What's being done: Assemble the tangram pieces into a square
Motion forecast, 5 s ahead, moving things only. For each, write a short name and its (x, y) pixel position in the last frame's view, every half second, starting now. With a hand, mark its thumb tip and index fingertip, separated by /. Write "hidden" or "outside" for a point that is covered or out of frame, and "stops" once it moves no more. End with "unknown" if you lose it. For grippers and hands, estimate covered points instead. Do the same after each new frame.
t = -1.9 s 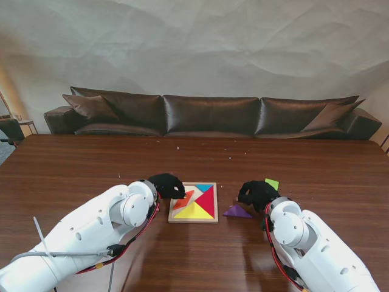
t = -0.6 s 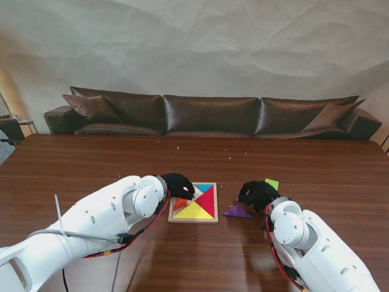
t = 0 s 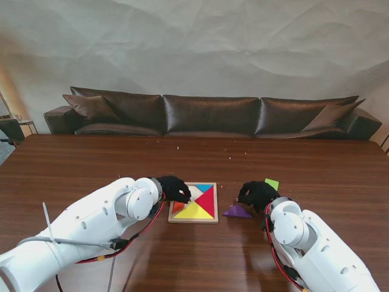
left black-gloved robot hand: (158, 214)/(190, 202) (155, 212)/(187, 196) (153, 213)/(184, 200) (150, 215)/(182, 202) (144, 216)/(178, 198) (134, 218)/(169, 196) (127, 218)/(158, 196) (122, 219)/(152, 198) (130, 217)/(153, 198) (141, 213)/(156, 198) (149, 211)/(158, 198)

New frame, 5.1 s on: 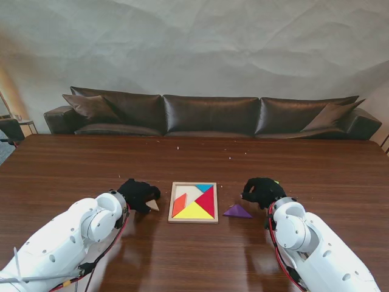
robot's left hand: (151, 200) (150, 200) (151, 200) (152, 201) (152, 203) (150, 204) (148, 209) stops

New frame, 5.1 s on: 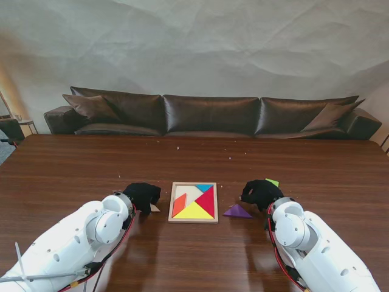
small tan triangle piece: (152, 208) (152, 208) (150, 207) (149, 205) (148, 201) (147, 198) stops
left black-gloved robot hand: (148, 214)/(155, 203) (148, 214)/(156, 205) (148, 213)/(156, 207) (147, 211)/(156, 206) (145, 206)/(155, 200) (143, 200)/(155, 194) (143, 199)/(154, 192) (144, 201)/(153, 192) stops

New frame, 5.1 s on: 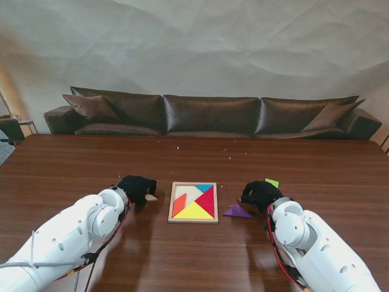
small tan triangle piece: (149, 197) (146, 201) (145, 203) (146, 204) (146, 205) (147, 207) (148, 202) (156, 194) (174, 190) (181, 193) hidden
left black-gloved robot hand: (144, 203)/(151, 193) (142, 207)/(150, 197) (142, 208)/(148, 199) (142, 209)/(148, 200) (143, 209)/(148, 202) (144, 210)/(148, 203) (145, 206)/(149, 199) (151, 198)/(157, 192) (170, 196)/(177, 189) (180, 198)/(186, 190) (186, 199)/(192, 191)

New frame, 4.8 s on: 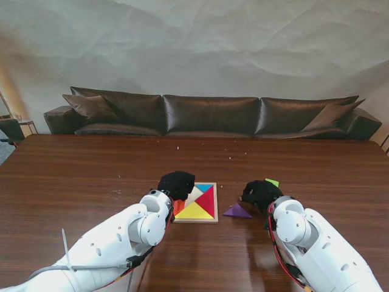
left black-gloved robot hand: (184, 200)/(190, 192) (189, 199)/(195, 190) (191, 198)/(196, 190) (191, 200)/(197, 191) (191, 201)/(197, 193) (190, 200)/(196, 194) (187, 202)/(197, 195) (180, 207)/(197, 194) (174, 218)/(199, 195) (179, 221)/(204, 196) (181, 224)/(208, 198)

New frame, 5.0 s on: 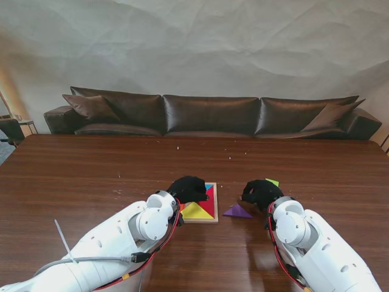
left black-gloved robot hand: (181, 224)/(208, 198) (179, 217)/(209, 190) (174, 213)/(207, 190) (171, 214)/(207, 195) (169, 215)/(204, 197) (166, 215)/(202, 196) (164, 216)/(200, 197) (162, 218)/(199, 200) (160, 219)/(197, 199) (159, 215)/(195, 190) (154, 214)/(190, 186)

